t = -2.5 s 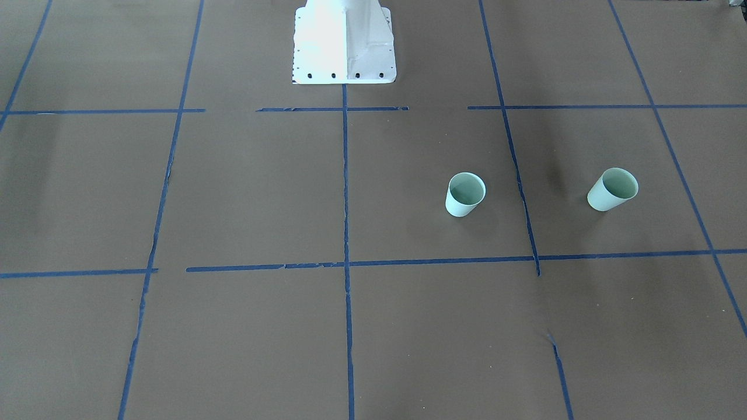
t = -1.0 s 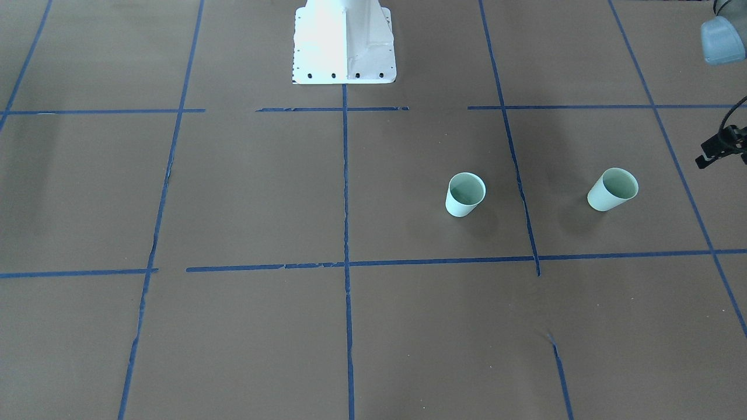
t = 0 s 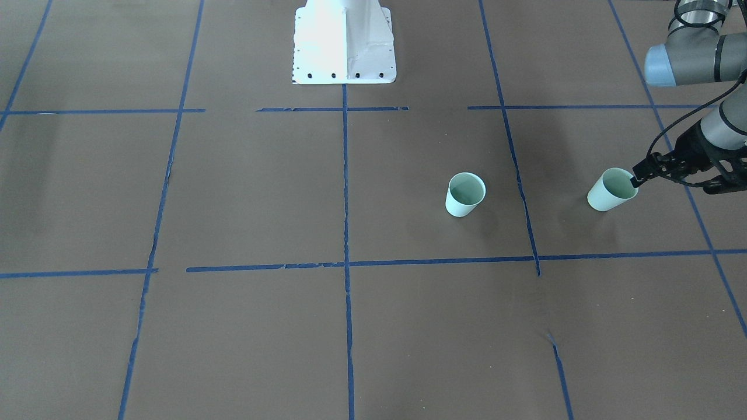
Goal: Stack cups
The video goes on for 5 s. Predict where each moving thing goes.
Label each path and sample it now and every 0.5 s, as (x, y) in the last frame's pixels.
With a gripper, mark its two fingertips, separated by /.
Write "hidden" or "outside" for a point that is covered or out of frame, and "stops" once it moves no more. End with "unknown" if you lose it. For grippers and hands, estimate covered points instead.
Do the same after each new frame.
mint green cup: (612, 189) (612, 189) (611, 184) (609, 179) (608, 173) (614, 154) (598, 141) (528, 156) (481, 168) (476, 174) (473, 179)
robot's left gripper: (670, 180)/(632, 184) (658, 180)/(621, 183) (648, 181)/(613, 184) (629, 186)/(622, 187) (622, 174)/(620, 174) (644, 155)/(642, 155) (616, 138)/(614, 139) (524, 148)/(522, 149) (493, 165)/(492, 166) (489, 170)/(487, 171) (487, 176)/(485, 177)

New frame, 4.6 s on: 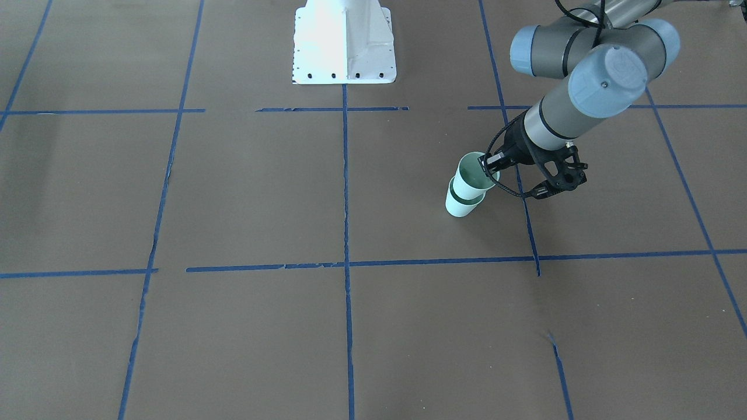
mint green cup: (475, 176) (473, 180) (470, 185) stops
robot's left gripper: (487, 172)/(486, 173) (487, 176)/(485, 177) (495, 174)/(478, 179) (543, 170)/(506, 179) (686, 175)/(640, 177) outside outside outside outside outside outside

